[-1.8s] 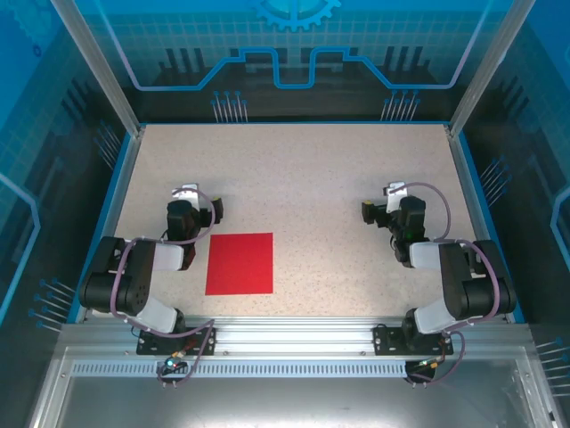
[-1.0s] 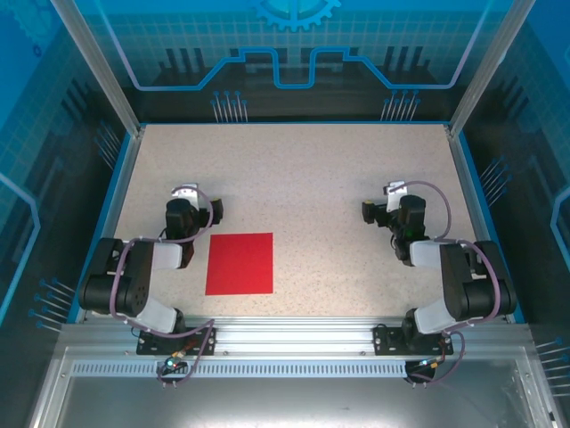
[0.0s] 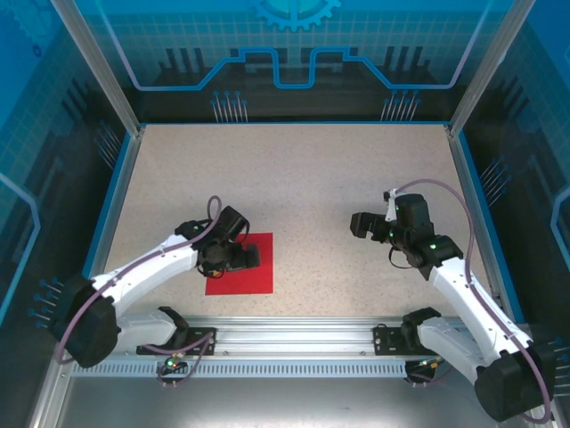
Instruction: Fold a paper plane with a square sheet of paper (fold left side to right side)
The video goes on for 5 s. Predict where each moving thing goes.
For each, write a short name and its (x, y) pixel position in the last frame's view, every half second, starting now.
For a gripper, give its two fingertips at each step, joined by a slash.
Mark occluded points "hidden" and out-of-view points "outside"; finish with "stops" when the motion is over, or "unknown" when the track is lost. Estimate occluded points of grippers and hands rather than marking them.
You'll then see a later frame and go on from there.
red square paper sheet: (240, 264) (240, 264) (251, 259) (274, 245) (293, 234) stops
robot's left gripper: (221, 269)/(252, 263) (229, 269)/(259, 269) (241, 266)/(271, 265) (270, 245)/(299, 246) (285, 238)/(314, 238) (272, 232)/(300, 229) (272, 244)/(299, 239) (272, 244)/(299, 240) (272, 244)/(299, 240) (273, 247)/(300, 243) (259, 228)/(285, 220)
robot's right gripper: (356, 220)/(385, 223) (358, 224)/(388, 227) (359, 223)/(389, 227) (359, 227)/(389, 230) (357, 232)/(387, 236) (336, 223)/(361, 224) (308, 208)/(329, 207) (306, 215)/(327, 214) (303, 218)/(324, 216) (302, 225)/(315, 225) (310, 228)/(317, 229)

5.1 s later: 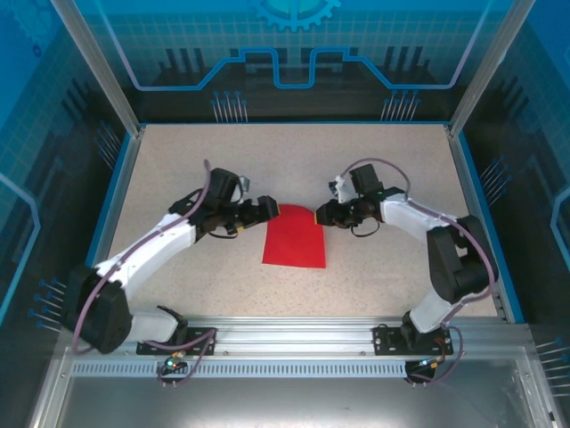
red square paper sheet: (295, 236) (297, 238) (297, 238) (297, 238) (299, 236) (303, 233) (306, 227) (309, 216) (311, 210) (308, 213) (303, 249)
robot's left gripper: (250, 223)/(276, 213) (246, 228)/(268, 216) (274, 248)/(297, 239) (274, 255)/(298, 246) (275, 255)/(298, 246) (269, 241)/(293, 231) (248, 224)/(265, 210) (266, 208)/(276, 200) (274, 207)/(281, 203) (278, 209)/(278, 209) (277, 241)/(277, 241)
robot's right gripper: (315, 221)/(321, 223) (319, 218)/(327, 219) (310, 222)/(334, 218) (307, 227)/(333, 221) (300, 234)/(319, 230) (300, 244)/(305, 244) (319, 219)/(322, 221) (322, 212)/(322, 211) (321, 215)/(321, 215) (320, 214)/(324, 215) (335, 223)/(353, 227)

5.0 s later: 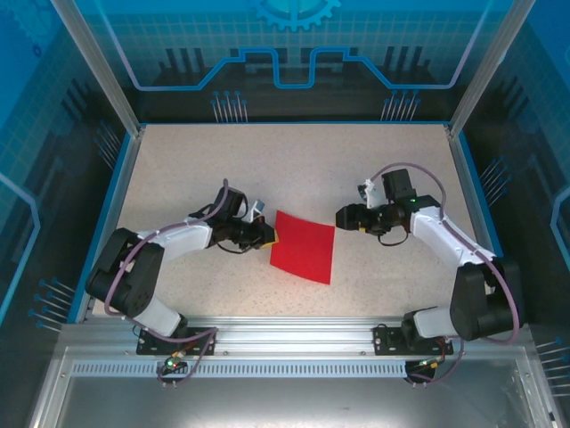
red square paper sheet: (303, 249) (297, 251) (295, 250) (291, 251) (290, 252) (296, 253) (300, 253) stops
robot's left gripper: (277, 241)/(277, 241) (270, 245)/(271, 245) (267, 244)/(267, 244) (264, 247)/(264, 247) (263, 248)/(263, 248) (274, 247)/(282, 245) (287, 247)/(296, 244) (292, 247)/(296, 245) (280, 247)/(291, 244) (282, 253)/(296, 250) (284, 256)/(298, 253)
robot's right gripper: (335, 223)/(353, 227) (313, 234)/(327, 237) (307, 231)/(321, 234) (307, 231)/(320, 233) (302, 232)/(315, 234) (302, 234)/(315, 236) (308, 227)/(319, 233) (294, 228)/(303, 233) (304, 235)/(304, 235) (312, 242)/(313, 242) (320, 235)/(329, 238)

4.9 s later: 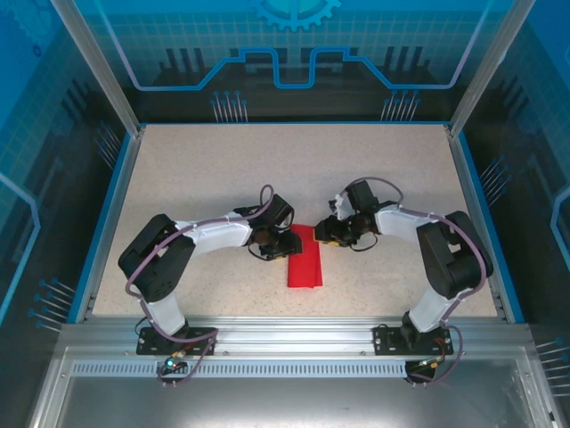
robot's right gripper: (314, 239)/(323, 242) (330, 243)/(341, 246) (331, 243)/(341, 245) (331, 243)/(341, 246) (331, 243)/(341, 246) (330, 245)/(340, 248) (329, 246)/(339, 248) (329, 246)/(339, 248) (323, 246)/(331, 248) stops

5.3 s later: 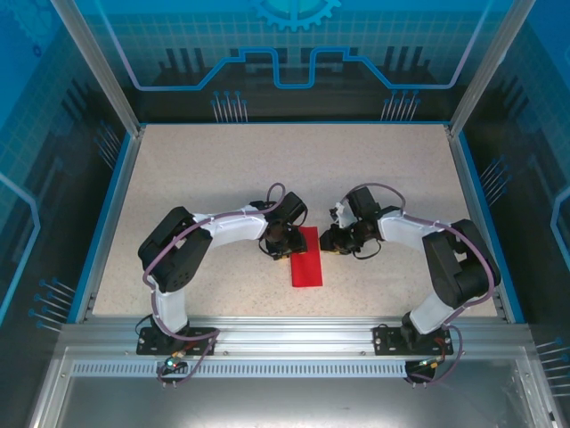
robot's left gripper: (288, 257)/(301, 253) (288, 257)/(301, 253) (288, 257)/(301, 253) (285, 253)/(301, 249) (296, 240)/(306, 237) (298, 250)/(305, 248) (295, 255)/(301, 253) (295, 255)/(302, 253) (295, 256)/(303, 254) (289, 246)/(297, 243) (292, 244)/(299, 241)
robot's right gripper: (319, 249)/(324, 250) (316, 252)/(320, 253) (313, 254)/(317, 255) (314, 255)/(317, 256) (314, 255)/(317, 256) (314, 256)/(318, 256) (314, 254)/(317, 255) (305, 233)/(307, 234) (304, 240)/(306, 241) stops

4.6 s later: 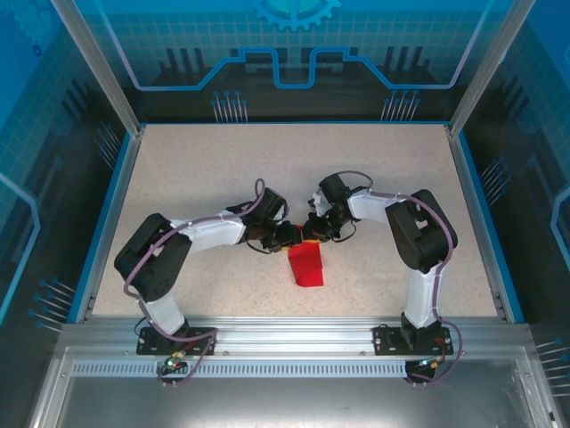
robot's left gripper: (292, 246)/(299, 243) (291, 244)/(298, 241) (278, 239)/(286, 235) (290, 230)/(298, 227) (289, 232)/(296, 230) (276, 229)/(285, 227) (294, 248)/(301, 246) (296, 257)/(302, 256) (295, 263)/(301, 262) (296, 268)/(303, 268) (296, 274)/(302, 274)

